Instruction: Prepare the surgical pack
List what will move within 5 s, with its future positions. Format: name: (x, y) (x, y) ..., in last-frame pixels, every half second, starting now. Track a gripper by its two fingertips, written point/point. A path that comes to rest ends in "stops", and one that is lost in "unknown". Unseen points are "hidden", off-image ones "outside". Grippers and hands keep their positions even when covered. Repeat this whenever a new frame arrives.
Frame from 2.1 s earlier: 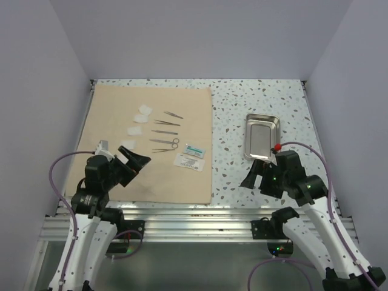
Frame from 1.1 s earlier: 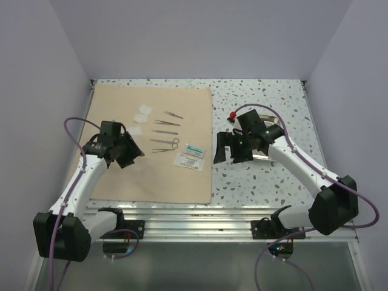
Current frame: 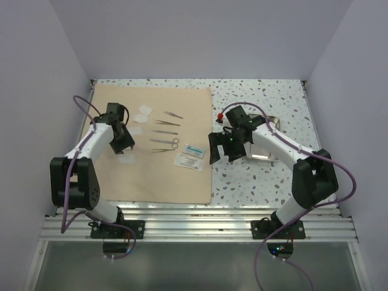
white gauze pad: (127, 159) (127, 159) (127, 159) (127, 159) (127, 158) (127, 153) (128, 149) (129, 142) (130, 139) (130, 141) (129, 142)
robot's left gripper: (124, 152)/(131, 148) (115, 162)/(122, 157) (117, 165)/(123, 161) (117, 163)/(123, 160) (119, 164)/(123, 161) (120, 162)/(120, 162) (118, 147)/(118, 147) (124, 135)/(124, 135) (126, 134)/(126, 134) (125, 141)/(125, 141) (122, 145)/(122, 145)

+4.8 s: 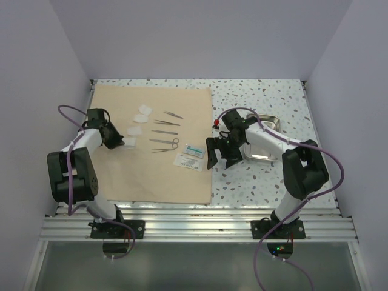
white gauze pad: (129, 142) (129, 143) (129, 144) (129, 144) (129, 143) (129, 143) (132, 140) (141, 154) (149, 176) (155, 192) (157, 193)
white gauze pad: (128, 145) (128, 145) (128, 145) (128, 145) (128, 145) (129, 144) (132, 141) (141, 154) (149, 176) (155, 192) (157, 193)
robot's left gripper: (123, 143)/(123, 143) (123, 147)/(123, 147) (119, 148)/(124, 144) (117, 147)/(123, 143) (119, 149)/(124, 146) (121, 146)/(122, 145) (122, 142)/(122, 142) (135, 151)/(135, 151) (144, 181)/(144, 181) (149, 192)/(149, 192) (150, 193)/(150, 193)
robot's right gripper: (208, 168)/(225, 167) (208, 168)/(225, 167) (208, 168)/(225, 167) (208, 168)/(225, 167) (208, 169)/(225, 168) (208, 169)/(225, 168) (205, 164)/(221, 163) (188, 166)/(198, 163) (162, 177)/(162, 168) (155, 193)/(154, 185) (157, 198)/(157, 196)

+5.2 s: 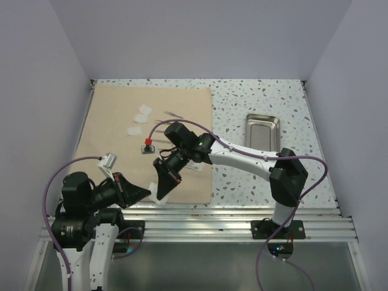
white gauze pad: (158, 193) (178, 165) hidden (252, 130) (252, 131) (252, 131) (252, 131) (252, 131) hidden hidden hidden
white gauze pad: (158, 193) (178, 165) hidden (252, 130) (252, 131) (252, 131) (252, 131) (252, 131) hidden hidden hidden
robot's left gripper: (150, 190)/(150, 190) (128, 158)/(144, 148) (126, 140)/(143, 129) (128, 141)/(144, 130) (129, 142)/(145, 132) (130, 142)/(146, 132) (129, 151)/(144, 141) (130, 138)/(138, 131) (125, 138)/(130, 132) (127, 136)/(130, 131) (129, 132)/(131, 130)
robot's right gripper: (158, 198)/(158, 198) (187, 156)/(187, 156) (238, 125)/(238, 125) (249, 129)/(249, 129) (248, 131)/(248, 131) (246, 128)/(250, 130) (249, 128)/(259, 133) (237, 127)/(248, 129) (233, 139)/(243, 141) stops

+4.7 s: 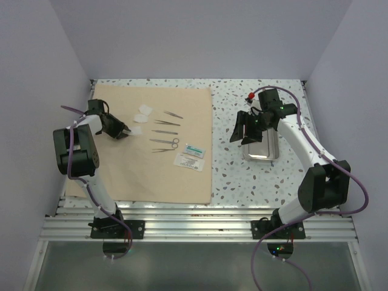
white gauze pad: (135, 131) (138, 125) (141, 119) (144, 113) (145, 114) (145, 114) (144, 116) stops
robot's left gripper: (127, 134)/(130, 131) (130, 131)/(130, 131) (135, 117)/(135, 117) (140, 111)/(140, 111) (141, 111)/(141, 111) (141, 111)/(141, 111) (140, 113)/(140, 113) (138, 118)/(138, 118) (138, 116)/(138, 116) (137, 118)/(139, 115) (131, 120)/(135, 114)

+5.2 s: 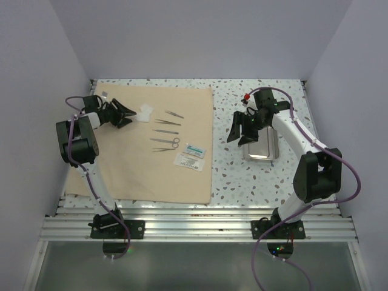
white gauze pad: (143, 118) (143, 118) (143, 118) (144, 116) (145, 114) (149, 109) (152, 103) (155, 100) stops
white gauze pad: (142, 118) (142, 118) (142, 118) (144, 117) (145, 115) (149, 109) (152, 103) (155, 100) stops
white gauze pad: (147, 109) (147, 109) (147, 109) (147, 109) (147, 109) (150, 106) (153, 101) (155, 99) (157, 99) (158, 101) (155, 101)
robot's left gripper: (132, 120)/(135, 114) (134, 121)/(138, 115) (136, 119)/(139, 114) (140, 117)/(140, 117) (141, 110)/(141, 110) (145, 99)/(145, 99) (151, 108)/(151, 108) (152, 93)/(152, 93) (154, 96)/(154, 96) (154, 98)/(154, 98) (150, 98)/(150, 98)

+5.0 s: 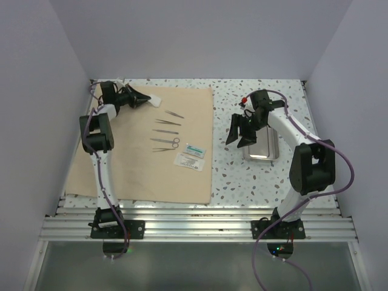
robot's left gripper: (150, 98)/(150, 98) (150, 99)/(150, 99) (148, 99)/(148, 98) (145, 100)/(147, 94) (138, 103)/(141, 94) (149, 104)/(153, 96) (144, 109)/(148, 101) (141, 105)/(145, 97) (145, 101)/(147, 95) (147, 101)/(150, 96) (149, 99)/(149, 99)

